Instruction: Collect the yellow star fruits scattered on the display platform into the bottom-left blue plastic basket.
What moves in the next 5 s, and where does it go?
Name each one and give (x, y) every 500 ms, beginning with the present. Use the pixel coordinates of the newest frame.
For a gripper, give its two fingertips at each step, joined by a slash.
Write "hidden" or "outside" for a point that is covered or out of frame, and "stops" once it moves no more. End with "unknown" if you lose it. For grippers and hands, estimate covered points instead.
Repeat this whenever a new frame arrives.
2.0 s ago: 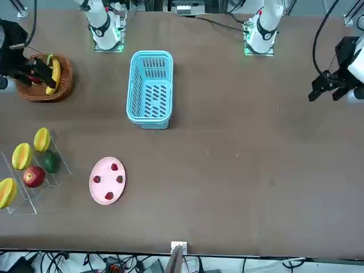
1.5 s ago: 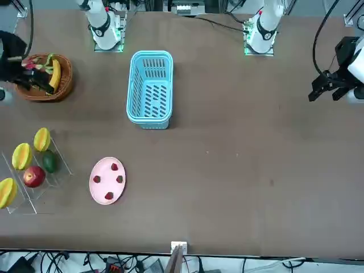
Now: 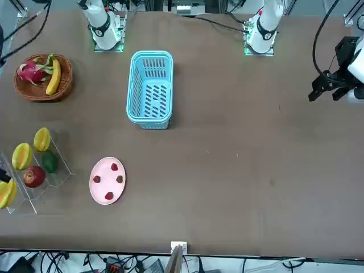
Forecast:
yellow star fruit: (6, 193) (6, 193) (6, 193) (6, 193) (6, 193) (6, 193) (7, 193) (9, 189) (14, 173) (38, 148) (84, 114)
left gripper: (10, 180)/(0, 177) (2, 186)/(0, 183) (1, 188)/(0, 184) (4, 192)/(0, 187) (6, 193)/(0, 187) (8, 195)/(0, 188) (7, 196)/(0, 189) (7, 190)/(1, 185) (13, 176)/(7, 170) (37, 151)/(32, 145) (83, 117)/(77, 110)

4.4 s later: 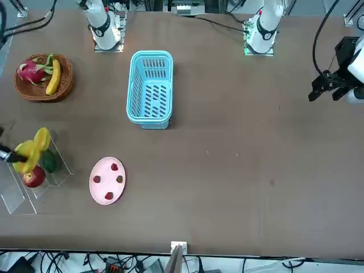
yellow star fruit: (27, 156) (72, 123) (115, 99) (142, 99) (152, 104) (156, 101) stops
left gripper: (26, 160)/(20, 154) (71, 126)/(66, 119) (116, 102)/(111, 95) (144, 94)/(133, 91) (139, 97)/(118, 98) (119, 106)/(94, 106) (78, 120)/(54, 117) (36, 134)/(14, 129) (27, 149)/(8, 143) (22, 156)/(4, 150) (27, 159)/(11, 151)

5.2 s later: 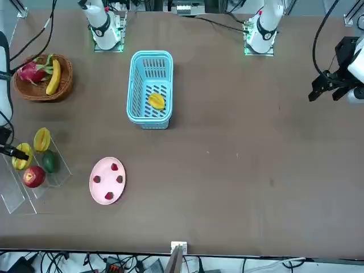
yellow star fruit: (22, 156) (22, 156) (26, 159) (24, 145) (48, 121) (94, 104) (128, 92) (140, 95) (146, 104) (150, 110) (150, 110)
left gripper: (28, 158)/(13, 149) (28, 158)/(16, 150) (28, 160)/(19, 154) (26, 146)/(18, 142) (48, 123)/(42, 119) (94, 106)/(88, 102) (129, 95)/(124, 89) (125, 99)/(114, 92) (108, 107)/(89, 101) (86, 116)/(62, 110) (48, 128)/(27, 122)

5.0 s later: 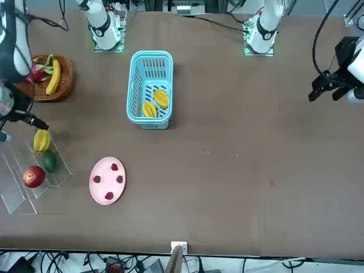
yellow star fruit: (42, 139) (42, 139) (42, 139) (42, 139) (42, 139) (42, 139) (42, 139) (41, 138) (40, 135) (47, 122) (63, 102)
left gripper: (48, 128)/(27, 122) (42, 137)/(24, 130) (40, 139)/(23, 132) (42, 140)/(25, 132) (44, 140)/(29, 132) (43, 138)/(28, 131) (45, 139)/(32, 132) (43, 139)/(34, 133) (41, 136)/(35, 131) (47, 123)/(41, 119) (61, 104)/(55, 101)

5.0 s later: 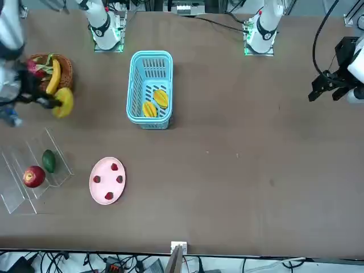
yellow star fruit: (63, 102) (118, 93) (142, 93) (149, 87) (157, 82) stops
left gripper: (61, 104)/(55, 101) (118, 96)/(112, 89) (145, 94)/(139, 88) (134, 96)/(120, 93) (124, 98)/(101, 98) (98, 93)/(74, 94) (72, 89)/(48, 90) (47, 85)/(22, 86) (51, 88)/(26, 89) (53, 88)/(28, 88) (53, 84)/(27, 85)

